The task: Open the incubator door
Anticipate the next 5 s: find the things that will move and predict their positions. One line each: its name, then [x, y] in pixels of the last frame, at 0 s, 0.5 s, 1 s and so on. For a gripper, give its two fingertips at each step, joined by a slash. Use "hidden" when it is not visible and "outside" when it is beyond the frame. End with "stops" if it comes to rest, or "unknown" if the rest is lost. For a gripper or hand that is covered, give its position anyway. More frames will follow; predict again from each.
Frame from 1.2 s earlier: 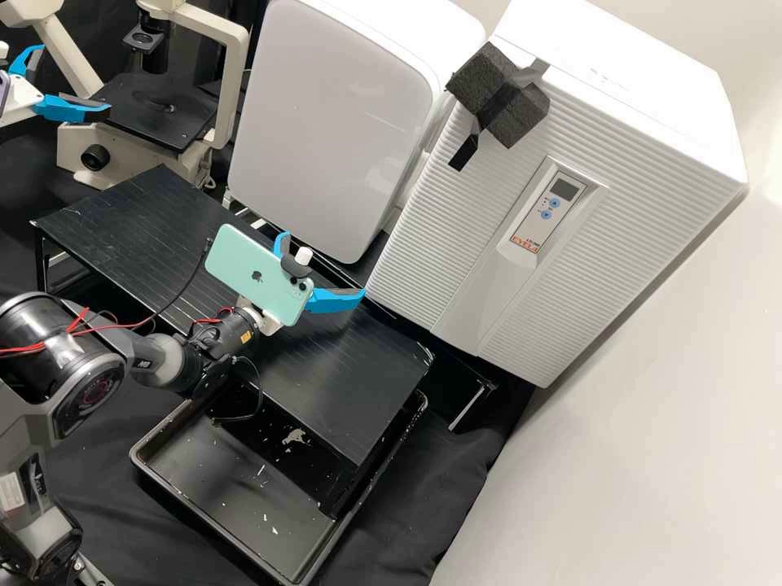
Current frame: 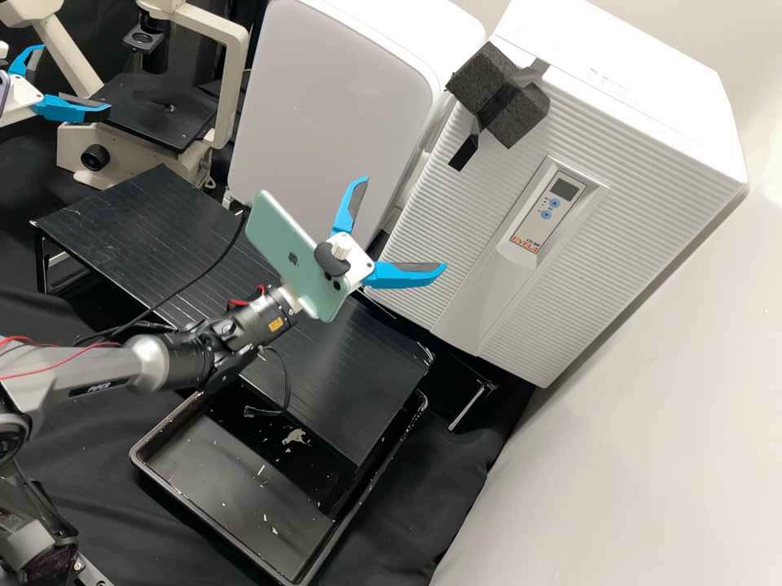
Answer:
robot's right gripper: [442, 275]/[356, 182] [444, 230]/[372, 136] [438, 243]/[385, 154] [446, 263]/[406, 166] [448, 241]/[432, 198] [445, 238]/[428, 195] [442, 234]/[424, 192] [440, 228]/[420, 187] [437, 224]/[417, 184] stops

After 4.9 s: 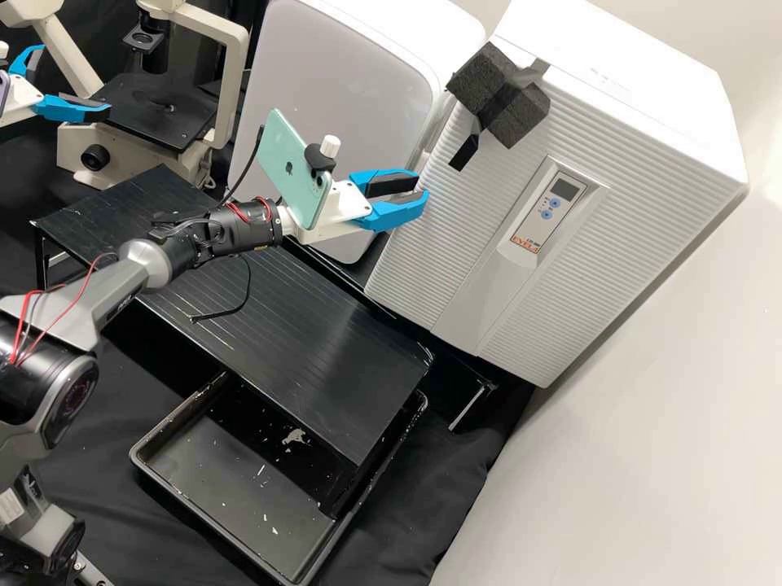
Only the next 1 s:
white ribbed incubator door: [540, 227] [539, 237] [539, 245]
robot's right gripper: [435, 220]/[412, 183] [432, 229]/[408, 190] [418, 316]/[378, 195]

